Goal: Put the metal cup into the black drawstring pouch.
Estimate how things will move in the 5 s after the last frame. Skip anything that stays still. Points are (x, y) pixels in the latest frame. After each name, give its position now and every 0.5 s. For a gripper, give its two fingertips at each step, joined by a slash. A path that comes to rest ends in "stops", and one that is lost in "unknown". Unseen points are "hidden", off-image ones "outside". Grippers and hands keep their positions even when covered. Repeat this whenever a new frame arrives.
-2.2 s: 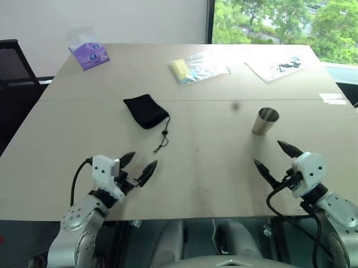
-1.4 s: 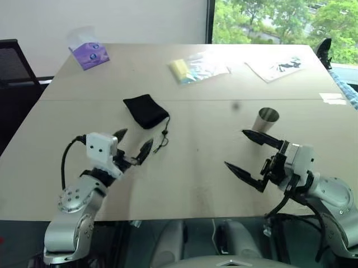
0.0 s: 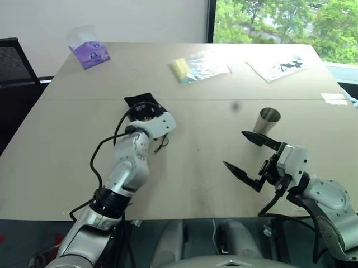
black drawstring pouch: (147, 112) (147, 112) (147, 112) (149, 112) (162, 116) (173, 119) (174, 119) (174, 119) (173, 119) (178, 119) (191, 119)
metal cup: (265, 121) (265, 121) (265, 121) (265, 121) (265, 121) (265, 121) (265, 121) (265, 121) (265, 121) (263, 117) (256, 119)
left gripper: (139, 108)/(151, 114) (141, 107)/(152, 113) (146, 108)/(152, 112) (154, 111)/(159, 115) (169, 116)/(173, 119) (179, 119)/(183, 122) (181, 119)/(184, 123) (180, 119)/(184, 123) (180, 119)/(183, 123) (189, 116)/(191, 121) (205, 117)/(207, 122)
right gripper: (241, 132)/(223, 161) (241, 133)/(223, 162) (241, 133)/(222, 162) (253, 115)/(231, 143) (262, 108)/(245, 132) (265, 109)/(250, 127) (266, 110)/(252, 125) (265, 112)/(255, 126) (265, 114)/(259, 128) (261, 112)/(256, 122) (253, 114)/(248, 120)

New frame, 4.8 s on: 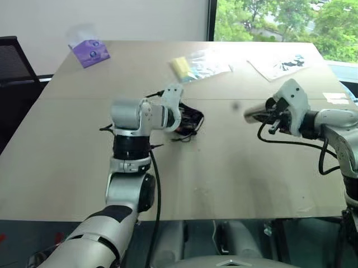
black drawstring pouch: (183, 118) (202, 121) (200, 123) (199, 121) (199, 117) (199, 108) (193, 108) (183, 119) (177, 121) (169, 116) (170, 116)
metal cup: (261, 113) (249, 127) (228, 128) (219, 132) (216, 131) hidden hidden hidden hidden hidden hidden
left gripper: (198, 114)/(200, 119) (216, 121)/(217, 126) (214, 124)/(215, 129) (210, 123)/(211, 128) (214, 120)/(214, 125) (216, 115)/(217, 120) (212, 110)/(213, 115) (200, 114)/(201, 119) (188, 111)/(190, 115) (178, 103)/(181, 108) (178, 103)/(180, 107)
right gripper: (258, 109)/(252, 117) (246, 123)/(242, 126) (228, 122)/(224, 125) (219, 128)/(215, 132) (212, 124)/(206, 129) (205, 114)/(199, 120) (196, 109)/(190, 116) (188, 114)/(180, 125) (197, 114)/(183, 134) (204, 118)/(194, 129) (198, 110)/(196, 114)

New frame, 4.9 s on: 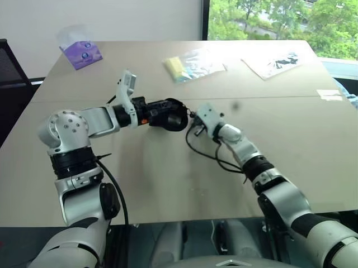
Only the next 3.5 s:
black drawstring pouch: (167, 115) (179, 118) (205, 123) (205, 122) (205, 124) (201, 125) (197, 125) (196, 126)
left gripper: (176, 102)/(178, 107) (185, 106)/(187, 110) (221, 93)/(228, 100) (227, 87)/(232, 96) (228, 101)/(231, 104) (194, 107)/(206, 113) (161, 114)/(180, 121) (139, 127)/(162, 136)
right gripper: (192, 113)/(191, 117) (220, 98)/(219, 101) (224, 96)/(222, 99) (227, 91)/(225, 95) (240, 81)/(237, 85) (264, 104)/(252, 113) (288, 128)/(267, 141) (299, 141)/(274, 156)

